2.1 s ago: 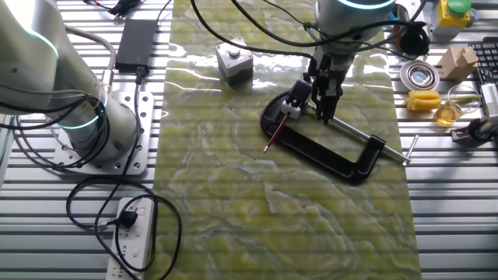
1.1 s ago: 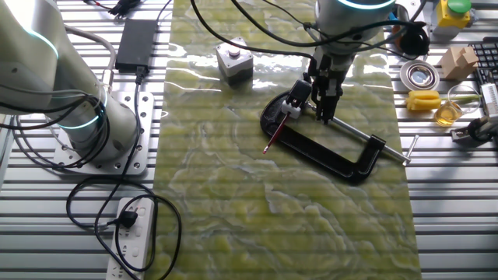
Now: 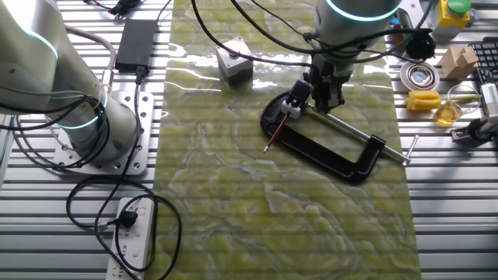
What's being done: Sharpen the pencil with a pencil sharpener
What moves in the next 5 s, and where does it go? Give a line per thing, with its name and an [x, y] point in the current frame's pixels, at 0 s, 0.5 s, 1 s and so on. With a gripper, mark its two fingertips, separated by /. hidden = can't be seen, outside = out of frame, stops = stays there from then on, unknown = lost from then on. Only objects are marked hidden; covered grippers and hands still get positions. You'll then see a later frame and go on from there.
gripper: [315, 89]/[319, 110] [316, 100]/[316, 100] [317, 100]/[317, 100] [317, 100]/[317, 100] [317, 100]/[317, 100] [317, 101]/[317, 101] [317, 101]/[317, 101] [318, 96]/[318, 96] [323, 67]/[323, 67] [317, 61]/[322, 65] [305, 55]/[312, 60]

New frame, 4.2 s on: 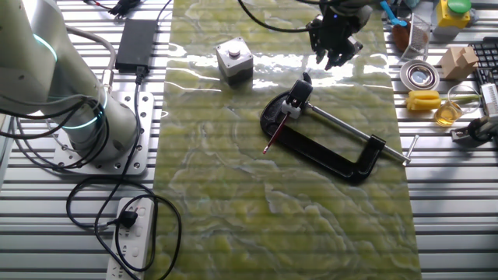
gripper: [320, 63]/[325, 66] [309, 58]/[315, 63] [304, 55]/[310, 59] [304, 57]/[310, 61] [304, 63]/[311, 67] [305, 64]/[311, 68] [304, 61]/[311, 65] [301, 58]/[314, 67] [303, 61]/[311, 66] [304, 62]/[313, 68] [303, 63]/[316, 72]

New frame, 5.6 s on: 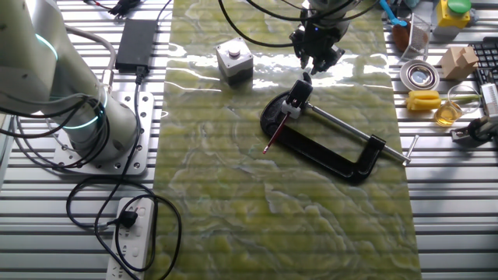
gripper: [306, 67]/[312, 71] [307, 68]/[310, 70] [306, 68]/[309, 69] [304, 67]/[306, 69] [304, 67]/[306, 69] [303, 67]/[306, 69] [302, 68]/[305, 69] [300, 68]/[303, 70] [299, 70]/[302, 72] [299, 72]/[301, 74] [299, 75]/[302, 76]

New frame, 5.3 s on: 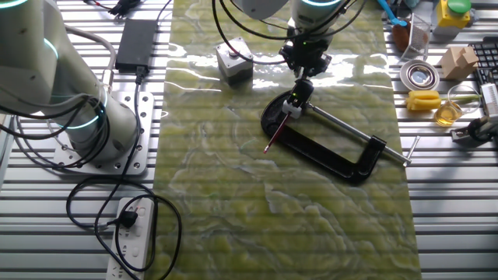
pencil sharpener crank handle: [302, 79] [303, 79] [304, 80] [306, 81] [308, 82] [313, 86] [316, 86] [317, 85] [317, 82] [314, 78] [312, 76]
gripper: [300, 77]/[302, 78] [300, 77]/[303, 78] [302, 79]/[305, 80] [305, 81]/[308, 82] [309, 84]/[312, 85] [317, 86]/[320, 87] [322, 85]/[325, 86] [323, 81]/[326, 82] [321, 77]/[324, 78] [316, 72]/[319, 73] [311, 69]/[314, 70]

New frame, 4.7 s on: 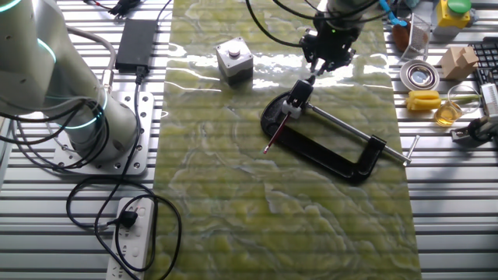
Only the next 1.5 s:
gripper: [314, 70]/[317, 72] [312, 69]/[314, 70] [308, 61]/[318, 66] [311, 49]/[320, 56]

